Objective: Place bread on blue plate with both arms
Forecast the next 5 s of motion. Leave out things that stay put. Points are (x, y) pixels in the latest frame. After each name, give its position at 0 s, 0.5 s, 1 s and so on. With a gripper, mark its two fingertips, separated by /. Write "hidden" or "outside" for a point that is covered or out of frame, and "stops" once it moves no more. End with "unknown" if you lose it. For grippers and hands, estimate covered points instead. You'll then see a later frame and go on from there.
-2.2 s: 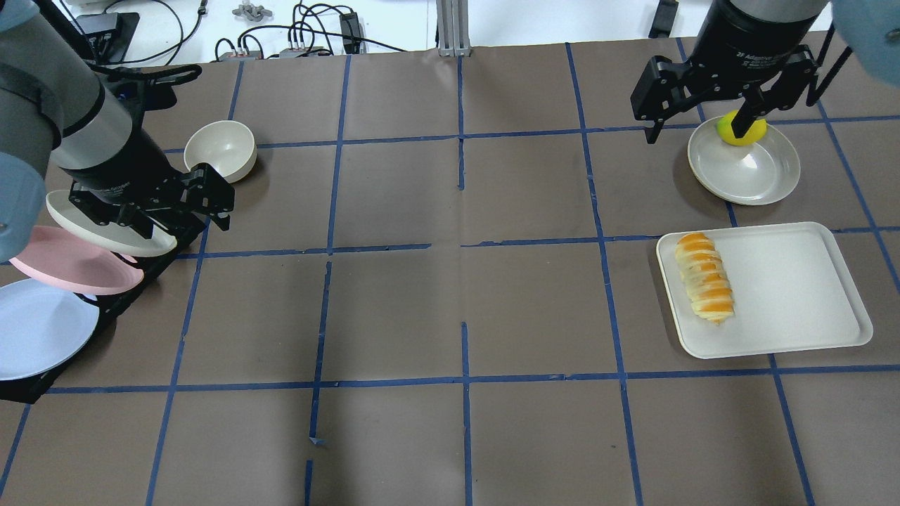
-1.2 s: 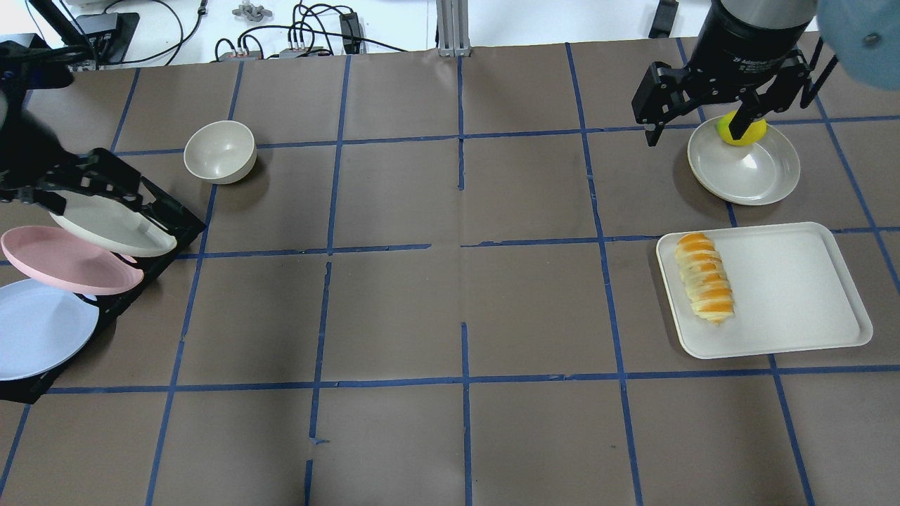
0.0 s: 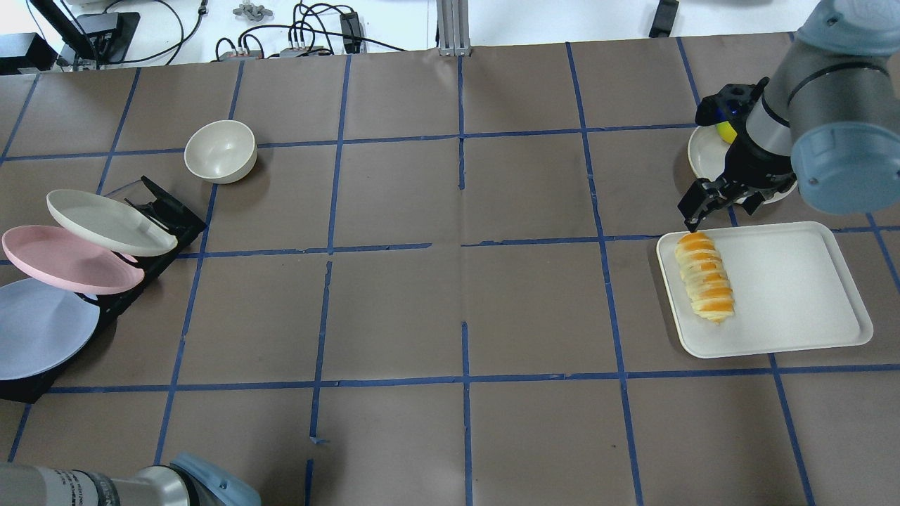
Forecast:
blue plate: (31, 329) (32, 330) (33, 331) (34, 332) (34, 332) (34, 329) (42, 324) (61, 316) (79, 307) (216, 287) (344, 257)
robot's left gripper: outside outside outside outside outside/(6, 309) outside outside outside outside (166, 279)/(168, 278) (319, 255)/(322, 254)
robot's right gripper: (690, 229)/(744, 213) (698, 256)/(749, 244) (700, 262)/(749, 254) (701, 262)/(753, 262) (692, 269)/(744, 272) (686, 270)/(736, 273) (675, 265)/(724, 268) (670, 265)/(719, 268) (673, 267)/(723, 268) (679, 274)/(711, 274) (689, 272)/(699, 272)

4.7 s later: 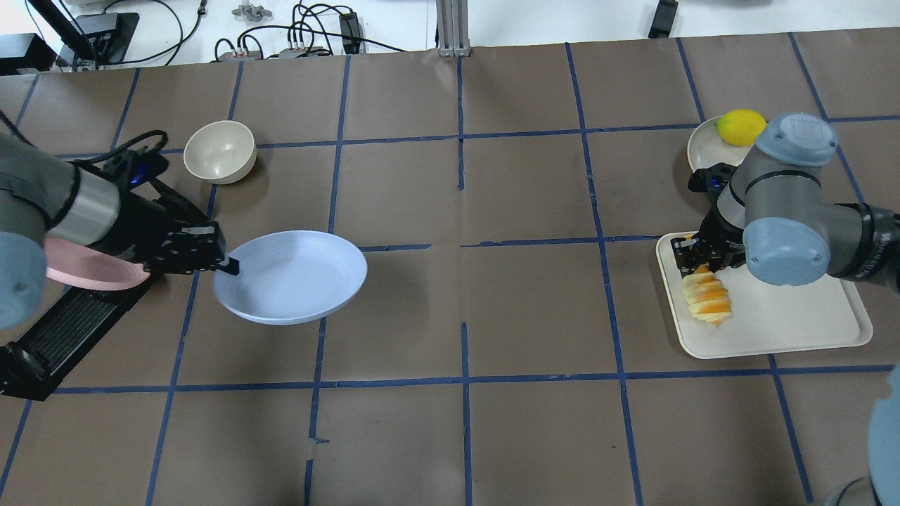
blue plate: (291, 277) (379, 243) (436, 225) (433, 238) (432, 246) stops
striped bread roll: (702, 281) (709, 266) (703, 251) (672, 235) (624, 230) (564, 235) (517, 229) (471, 223) hidden hidden hidden
robot's left gripper: (235, 272)/(238, 271) (357, 243)/(359, 242) (385, 233)/(388, 231) (350, 239)/(384, 223) (272, 249)/(317, 245) (175, 251)/(228, 254) (119, 215)/(182, 215) (182, 185)/(247, 181) (188, 181)/(255, 175) (180, 183)/(246, 178) (173, 189)/(240, 184)
robot's right gripper: (682, 276)/(704, 275) (693, 266)/(702, 265) (707, 238)/(716, 237) (680, 209)/(689, 208) (611, 216)/(620, 216) (551, 220)/(559, 219) (500, 212)/(508, 210) (457, 207)/(465, 205) (445, 211)/(452, 209) (433, 221)/(459, 215) (418, 226)/(466, 214)

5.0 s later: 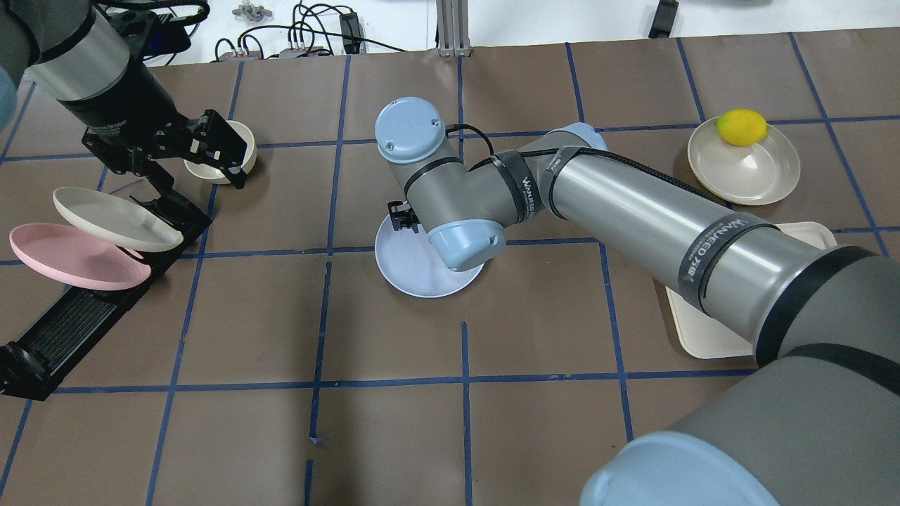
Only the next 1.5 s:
robot's left gripper: (173, 189)/(240, 184) (176, 199)/(243, 192) (179, 218)/(246, 209) (179, 219)/(246, 210)
robot's right gripper: (418, 227)/(466, 215) (433, 173)/(486, 162) (538, 115)/(602, 101) (639, 130)/(717, 129)

